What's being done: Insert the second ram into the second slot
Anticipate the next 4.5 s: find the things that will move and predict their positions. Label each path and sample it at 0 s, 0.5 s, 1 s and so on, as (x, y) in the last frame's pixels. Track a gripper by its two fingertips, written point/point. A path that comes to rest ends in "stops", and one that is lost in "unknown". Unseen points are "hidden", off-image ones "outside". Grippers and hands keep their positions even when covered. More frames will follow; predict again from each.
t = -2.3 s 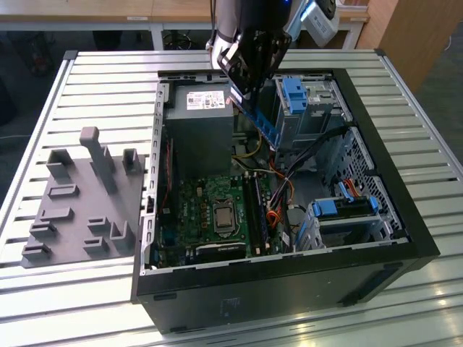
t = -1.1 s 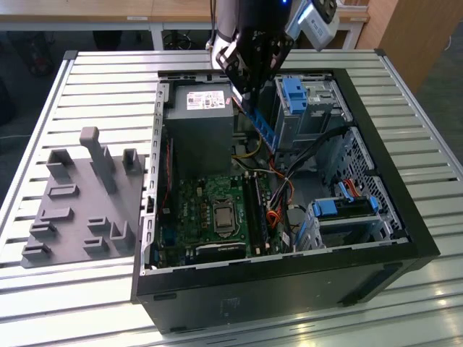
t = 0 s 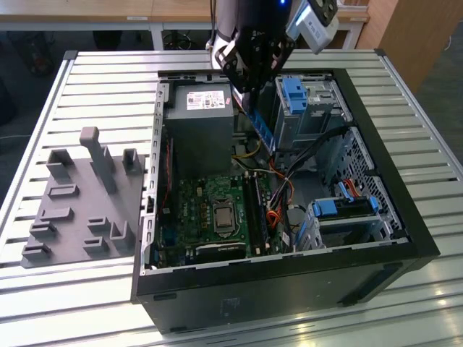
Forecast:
blue RAM stick: (253, 115) (253, 115) (253, 115) (253, 116) (253, 116) (253, 117) (252, 118) (252, 120) (252, 123) (252, 127)
black robot gripper: (248, 112)/(253, 110) (249, 112)/(254, 110) (249, 112)/(254, 110) (249, 112)/(254, 111) (249, 113)/(254, 111) (249, 113)/(254, 112) (249, 114)/(255, 114) (249, 116)/(255, 116) (249, 120)/(255, 120) (249, 124)/(255, 124)

